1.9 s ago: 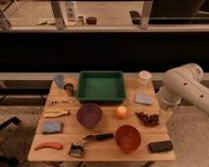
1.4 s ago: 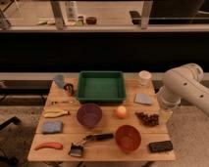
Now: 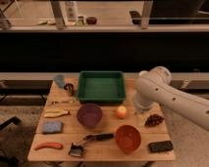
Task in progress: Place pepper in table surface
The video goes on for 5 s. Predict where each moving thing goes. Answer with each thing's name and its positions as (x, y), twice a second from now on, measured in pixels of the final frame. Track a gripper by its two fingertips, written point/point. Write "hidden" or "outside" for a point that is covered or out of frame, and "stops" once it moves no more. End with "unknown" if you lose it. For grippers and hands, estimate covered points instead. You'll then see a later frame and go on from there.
robot's right gripper: (140, 124)/(132, 101) (134, 127)/(125, 103) (125, 130)/(115, 106) (111, 155)/(98, 127) outside/(69, 147) outside/(51, 155) outside/(41, 151) outside/(38, 149) (46, 165)/(37, 143) (50, 165)/(42, 142) (47, 165)/(39, 142)

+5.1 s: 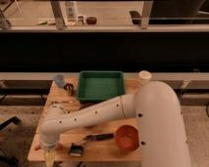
red chili pepper: (49, 146) (49, 146) (49, 146) (49, 146) (49, 146) (47, 150) (46, 155) (39, 155) (33, 154) (31, 151) (31, 150)
robot's right gripper: (47, 165)/(39, 142) (48, 162)/(40, 139) (51, 159)/(44, 136) (53, 157)/(46, 136) (54, 158)/(48, 141) (54, 157)/(49, 144) (52, 150)/(52, 149) (46, 150)/(46, 149) (42, 148)/(42, 147) (41, 145)/(40, 143) (40, 144)/(40, 143)

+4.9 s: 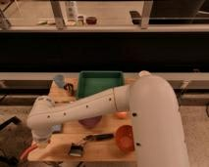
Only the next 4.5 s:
red chili pepper: (31, 150) (30, 149) (30, 147) (29, 146) (30, 145) (32, 143) (36, 143) (38, 143) (44, 140) (50, 136)
robot's right gripper: (40, 144)/(40, 143) (40, 143)/(39, 142) (39, 141)/(39, 140) (38, 140)/(38, 138) (38, 140)/(38, 138) (40, 138)/(39, 136) (44, 138)/(44, 136) (46, 144)/(44, 130) (50, 148)/(46, 125) (49, 149)/(46, 126)

